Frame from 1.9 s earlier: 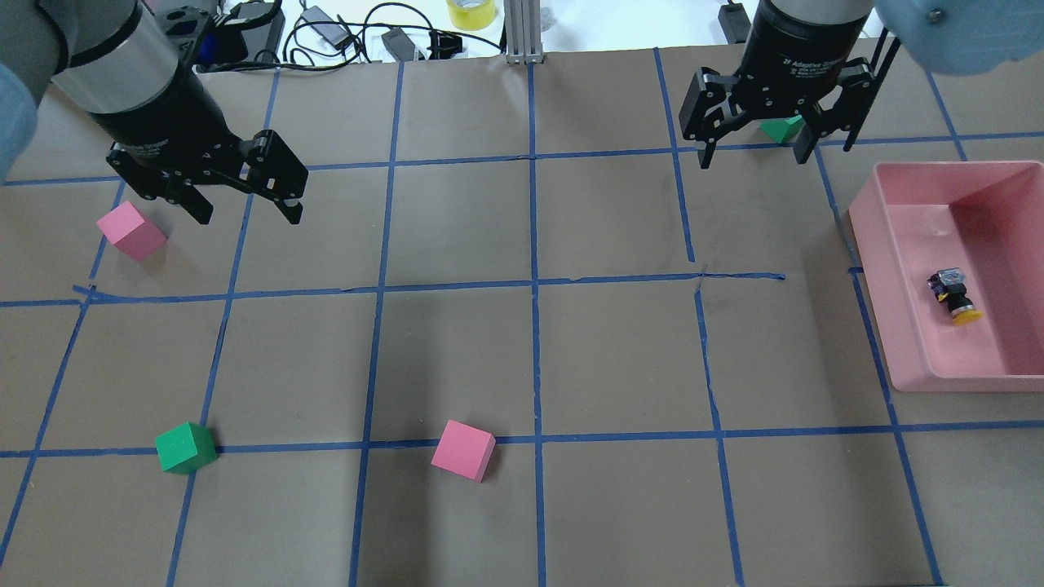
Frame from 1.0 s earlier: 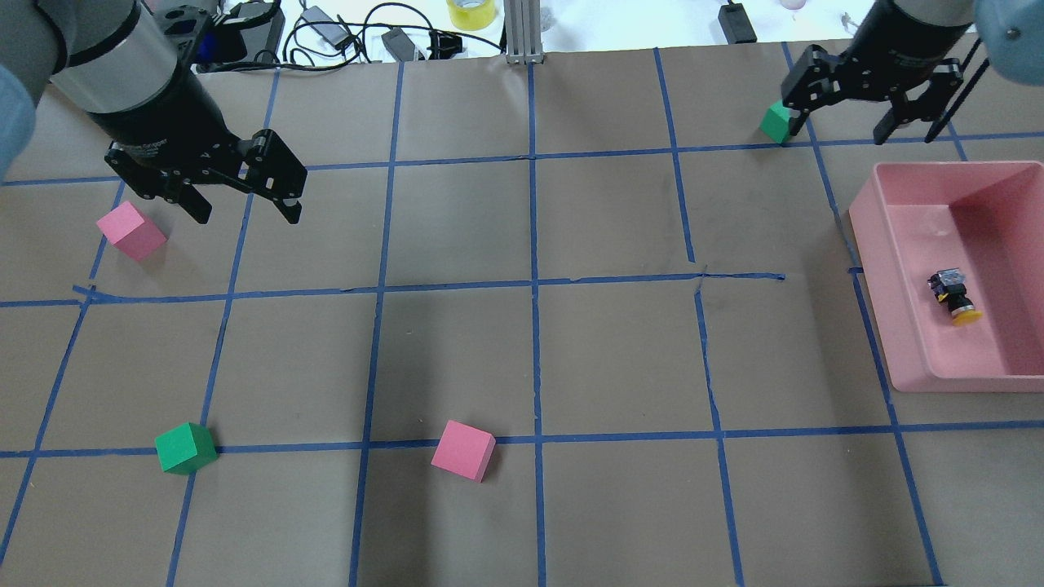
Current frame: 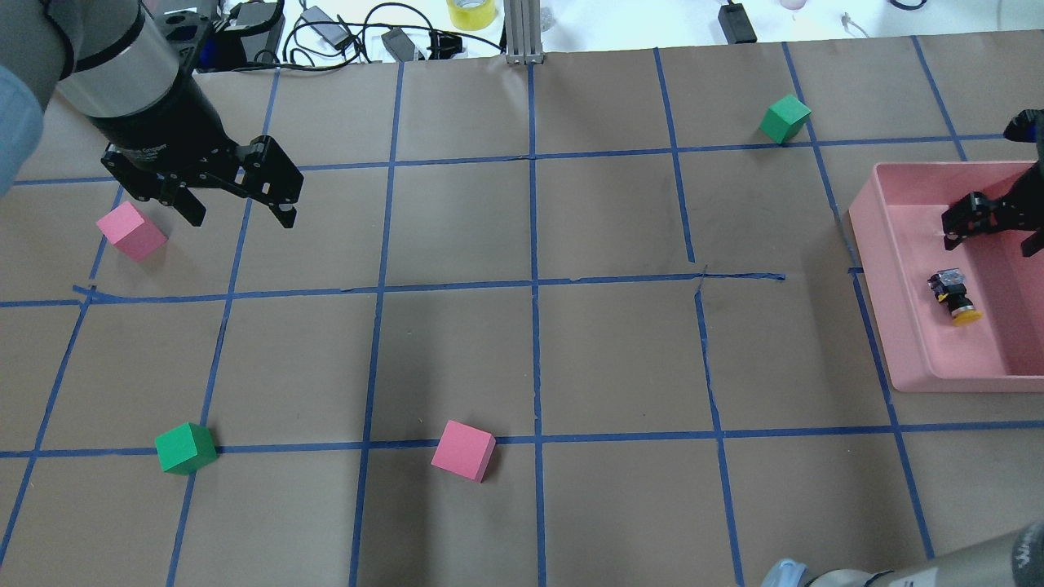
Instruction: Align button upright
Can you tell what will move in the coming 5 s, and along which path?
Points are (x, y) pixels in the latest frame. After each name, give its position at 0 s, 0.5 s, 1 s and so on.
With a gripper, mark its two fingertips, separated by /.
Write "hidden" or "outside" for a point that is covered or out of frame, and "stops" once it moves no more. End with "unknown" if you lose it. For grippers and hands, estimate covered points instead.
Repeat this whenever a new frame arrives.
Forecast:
robot's right gripper: (953, 240)/(1025, 247) (943, 253)/(1009, 256) (938, 255)/(1002, 254) (932, 259)/(994, 256) (923, 263)/(982, 258) (916, 267)/(974, 262) (917, 273)/(975, 268) (922, 279)/(981, 272) (919, 288)/(977, 281) (919, 294)/(973, 287) (934, 291)/(962, 287)

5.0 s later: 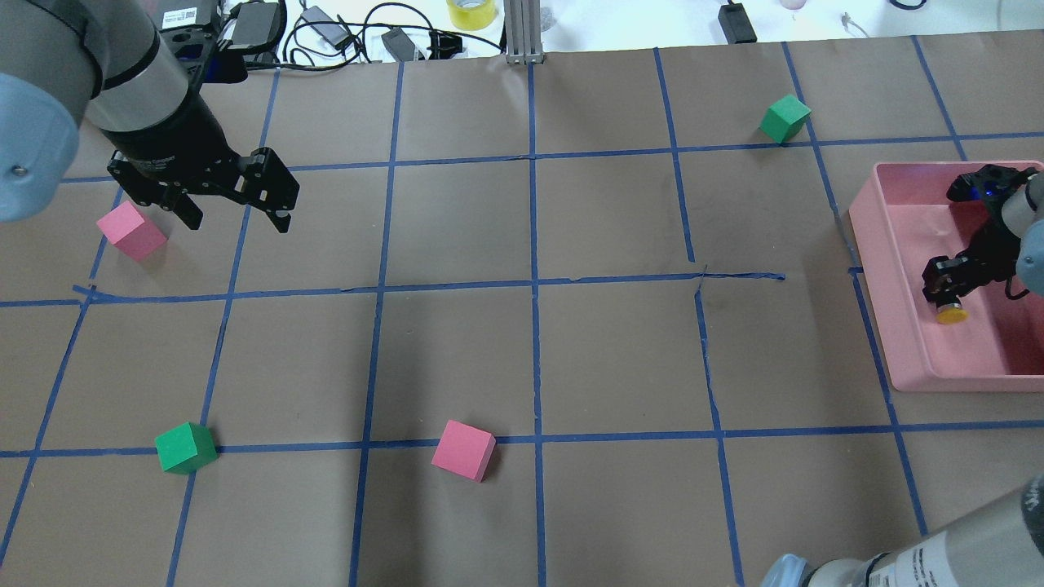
black push button with yellow cap: (948, 297) (962, 276) (972, 235) (839, 177) (635, 222) (536, 277) (524, 283) stops
robot's left gripper: (201, 224)/(282, 227) (202, 226)/(284, 229) (202, 227)/(283, 231) (210, 249)/(291, 252) (208, 282)/(292, 284) (217, 326)/(300, 329) (242, 342)/(320, 344) (284, 348)/(357, 352) (308, 352)/(378, 359) (322, 353)/(390, 361) (361, 350)/(428, 357)
robot's right gripper: (934, 291)/(962, 288) (945, 276)/(975, 272) (961, 227)/(993, 224) (831, 170)/(864, 168) (614, 219)/(646, 217) (526, 271)/(554, 265) (508, 281)/(534, 274) (505, 287)/(537, 277) (511, 250)/(570, 235) (638, 205)/(710, 193) (692, 153)/(782, 147)

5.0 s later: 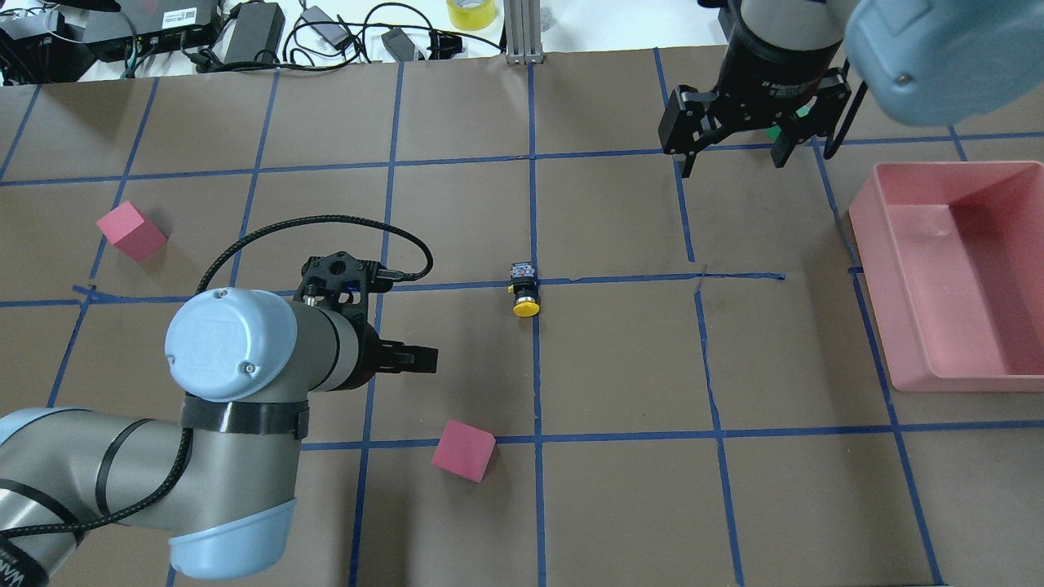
robot's left gripper: (359, 351)/(426, 357) (406, 348)/(472, 350) (438, 338)/(502, 340) (460, 337)/(522, 341) (482, 332)/(539, 335) (489, 324)/(545, 326) (494, 316)/(548, 316) (501, 313)/(547, 311) (505, 308)/(550, 306) (518, 314)/(542, 313) (535, 317)/(559, 313)

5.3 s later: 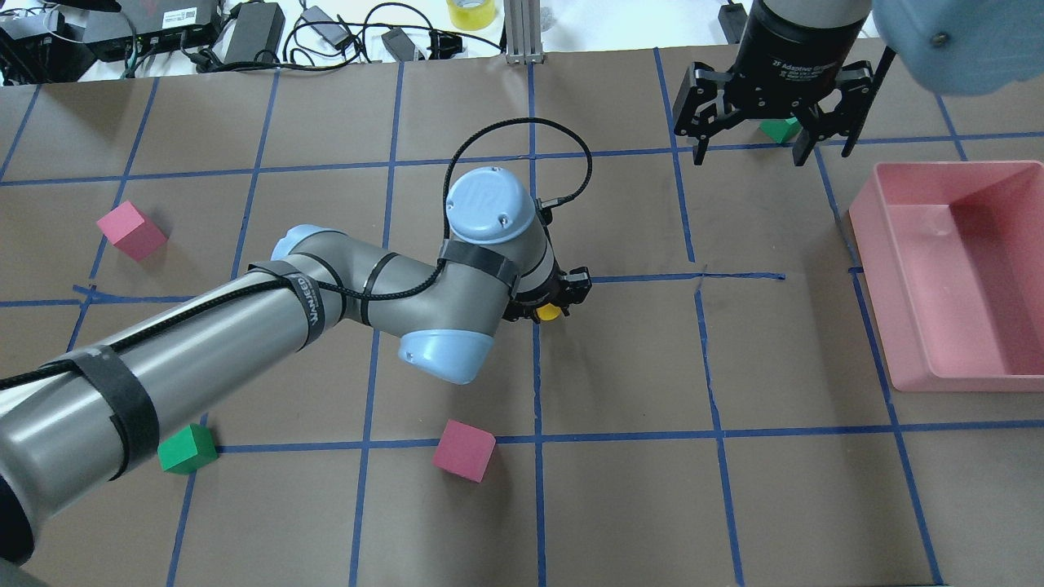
black push button with yellow cap: (543, 305) (544, 309) (546, 314) (547, 318) (542, 318) (538, 321) (526, 323) stops
robot's left gripper: (538, 316)/(563, 310) (533, 328)/(556, 314) (539, 335)/(558, 316) (551, 336)/(567, 314) (549, 333)/(562, 309) (544, 335)/(557, 311) (528, 334)/(550, 284) (485, 263)/(514, 207) (389, 204)/(441, 165) (253, 204)/(324, 195) (222, 216)/(300, 209)

